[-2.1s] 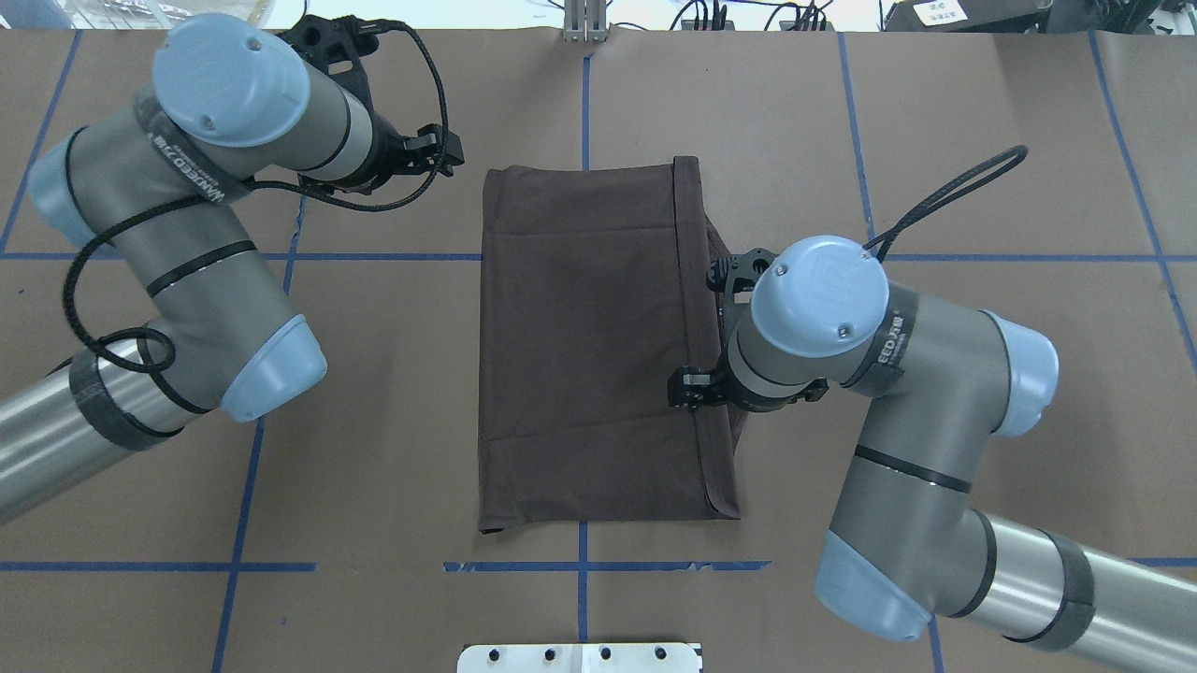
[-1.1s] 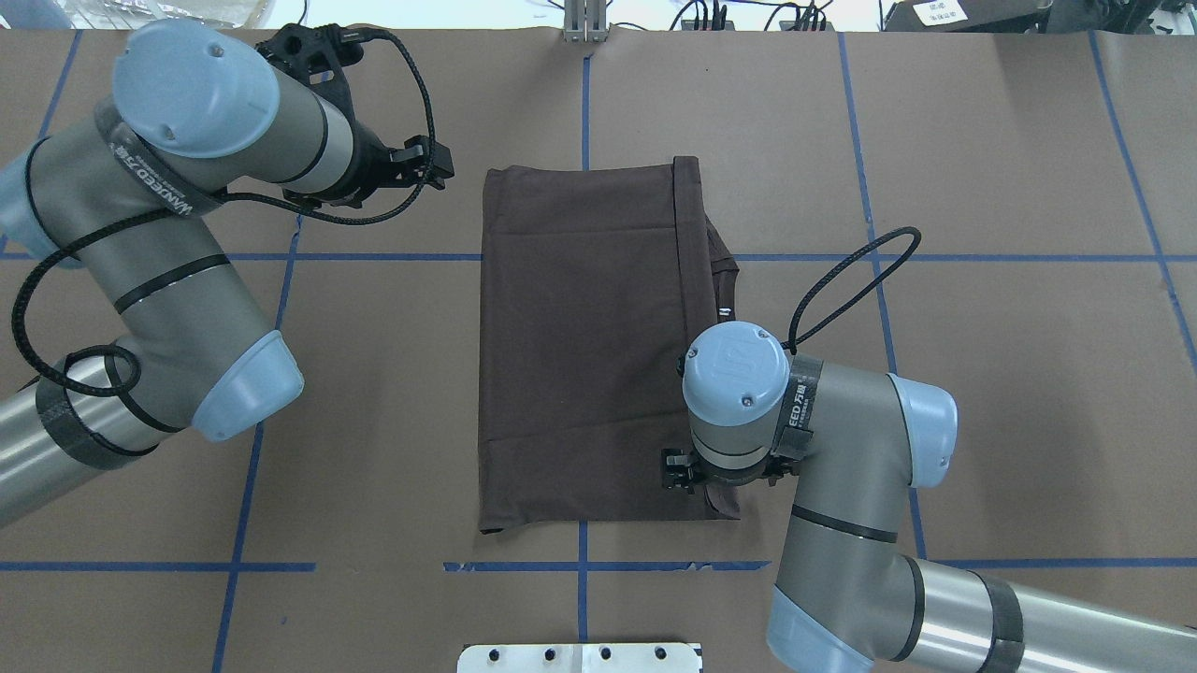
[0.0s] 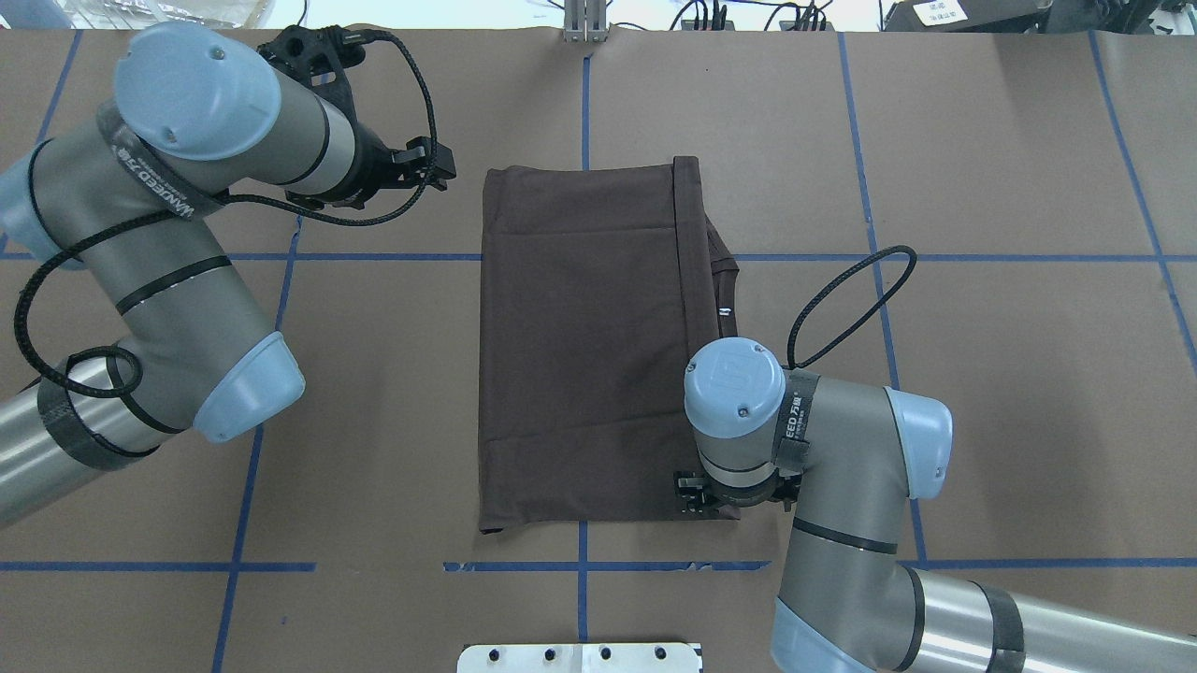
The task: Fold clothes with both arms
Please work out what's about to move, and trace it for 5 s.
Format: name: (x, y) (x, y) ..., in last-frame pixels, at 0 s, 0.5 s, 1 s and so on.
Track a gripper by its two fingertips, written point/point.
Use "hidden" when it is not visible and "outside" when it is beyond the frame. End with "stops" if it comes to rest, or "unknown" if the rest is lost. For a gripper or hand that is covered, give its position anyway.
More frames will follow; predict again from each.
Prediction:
robot's left gripper: (365, 198)/(440, 182) (365, 198)/(441, 181) (366, 199)/(442, 182) (366, 199)/(442, 182) (375, 230)/(449, 211) (424, 353)/(490, 318) (455, 463)/(515, 420) (468, 522)/(524, 482) (469, 529)/(515, 496) (482, 522)/(501, 508) (495, 513)/(496, 513)
robot's right gripper: (710, 512)/(783, 504) (723, 507)/(796, 500) (751, 499)/(824, 491) (780, 499)/(854, 491) (741, 430)/(815, 426) (701, 358)/(773, 356) (688, 351)/(763, 353) stops

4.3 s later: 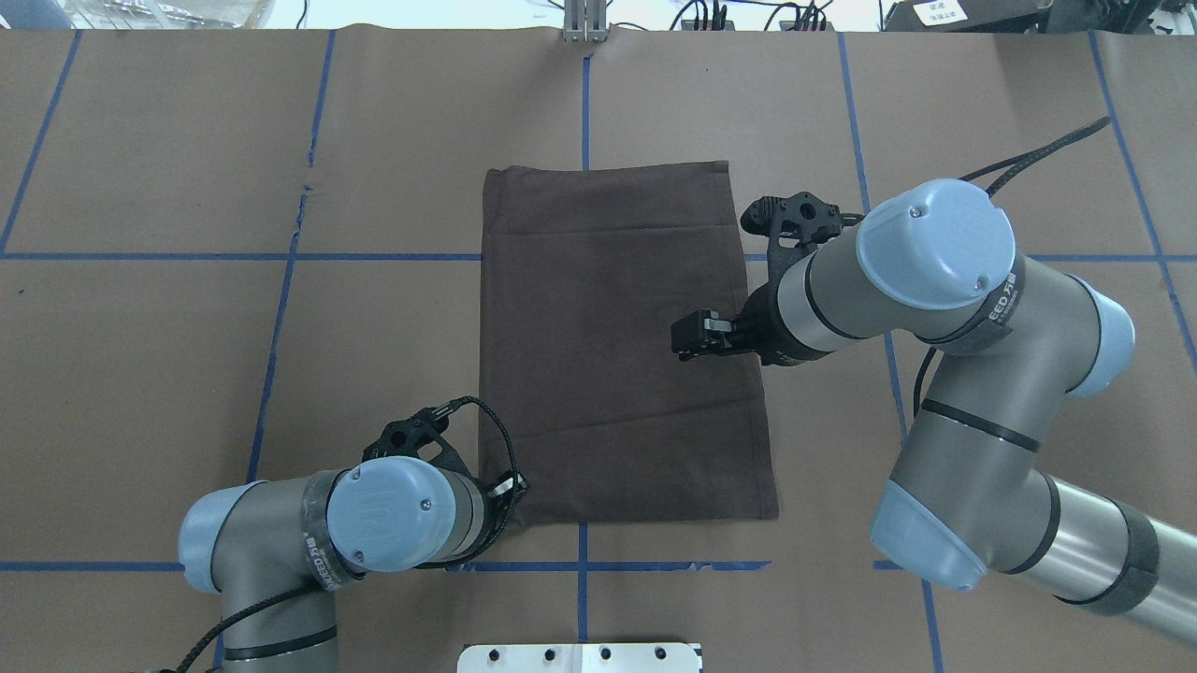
robot's left gripper: (478, 523)/(504, 505) (493, 516)/(494, 515) (497, 509)/(498, 508) (496, 505)/(497, 505) stops
robot's right gripper: (685, 352)/(759, 356) (685, 352)/(760, 356) (688, 365)/(762, 382) (699, 427)/(768, 458) (704, 479)/(773, 510) (698, 485)/(765, 519) (692, 480)/(755, 517) (701, 479)/(764, 516) (713, 480)/(775, 517) (713, 480)/(772, 516) (713, 479)/(765, 510)

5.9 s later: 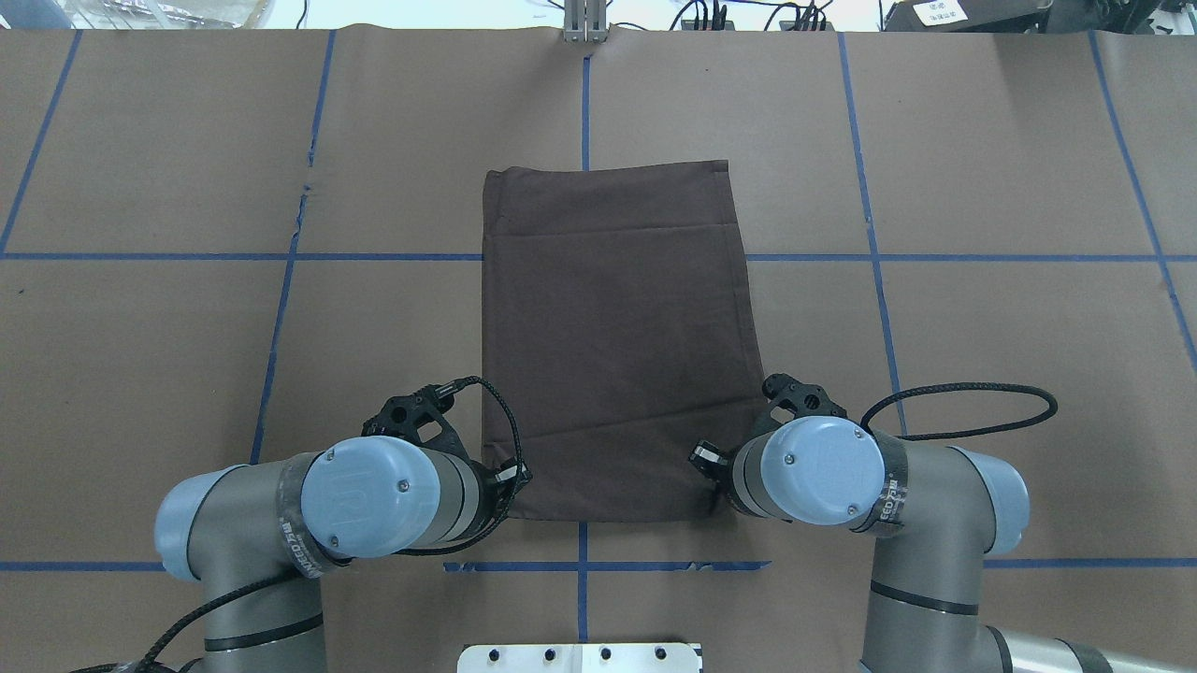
dark brown garment: (621, 348) (614, 349) (587, 372) (576, 409) (573, 394) (572, 356) (568, 322) (567, 308) stops
robot's left gripper: (496, 499)/(498, 498) (495, 498)/(496, 498) (452, 522)/(453, 522) (458, 573)/(460, 573) (455, 498)/(456, 497) (464, 290)/(465, 290) (452, 202)/(463, 195) (418, 183)/(469, 154) (349, 159)/(410, 134) (377, 171)/(438, 151) (380, 171)/(441, 150)
robot's right gripper: (725, 482)/(727, 483) (712, 475)/(714, 477) (700, 490)/(702, 491) (683, 536)/(686, 537) (672, 452)/(674, 454) (647, 300)/(649, 302) (652, 220)/(669, 232) (647, 173)/(700, 210) (647, 195)/(710, 214) (644, 225)/(711, 231) (627, 285)/(688, 280)

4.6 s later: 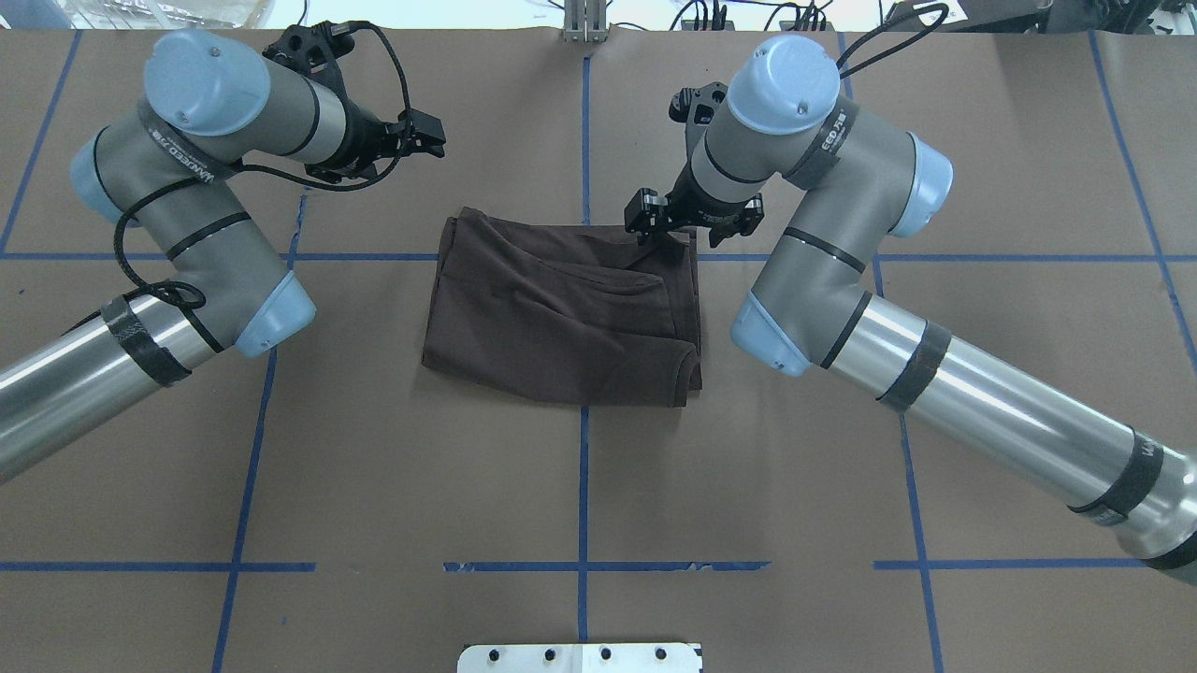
robot's right gripper: (642, 241)/(708, 243) (626, 288)/(686, 283) (637, 301)/(668, 298) (654, 301)/(657, 301) (663, 268)/(663, 268) (683, 231)/(683, 231) (658, 253)/(665, 253) (624, 234)/(680, 244) (647, 207)/(702, 242) (662, 216)/(707, 259) (667, 227)/(696, 256)

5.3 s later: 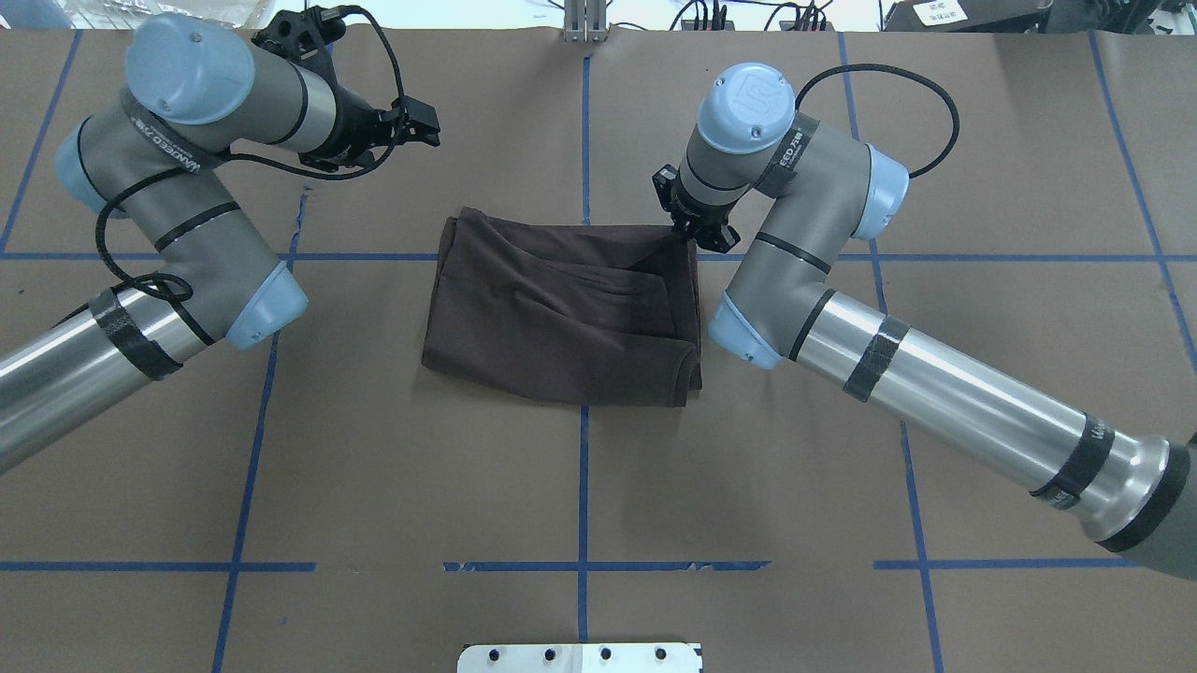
dark brown garment: (567, 308) (592, 293) (598, 289) (600, 286) (600, 286) (600, 286) (600, 286) (600, 286) (604, 283) (623, 269) (639, 242)
robot's left gripper: (377, 160)/(435, 139) (379, 160)/(435, 140) (379, 160)/(436, 139) (378, 162)/(435, 141) (367, 153)/(424, 131) (363, 152)/(420, 129) stops
robot's right gripper: (680, 229)/(689, 239) (709, 204)/(710, 205) (723, 185)/(742, 205) (694, 176)/(746, 216) (653, 248)/(714, 267) (664, 260)/(727, 269) (672, 266)/(732, 273) (691, 272)/(709, 274) (698, 265)/(699, 265) (717, 219)/(718, 220) (716, 172)/(717, 172)

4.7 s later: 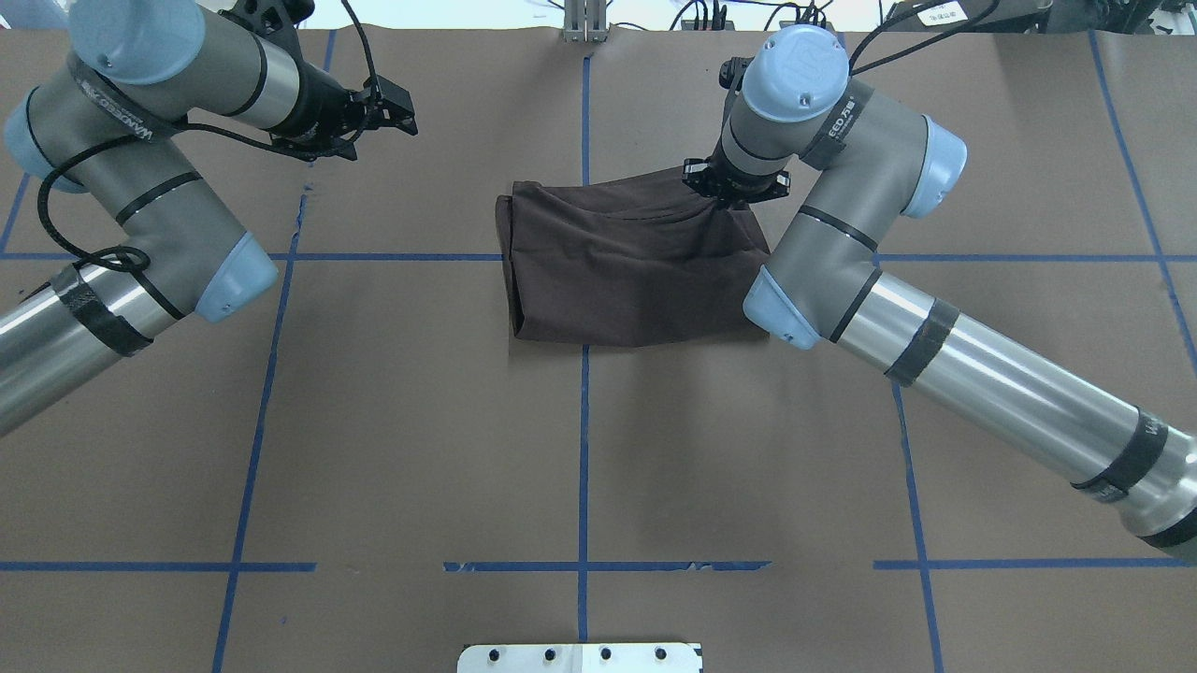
dark brown garment: (636, 260) (642, 232) stops
robot's left gripper: (358, 151)/(413, 129) (360, 150)/(415, 127) (360, 150)/(417, 126) (274, 144)/(337, 125) outside/(11, 112) outside outside outside outside outside outside
robot's right gripper: (721, 201)/(722, 201) (716, 156)/(717, 156) (730, 121)/(761, 125) (804, 103)/(873, 105) (1026, 124)/(1105, 119) outside outside outside outside outside outside

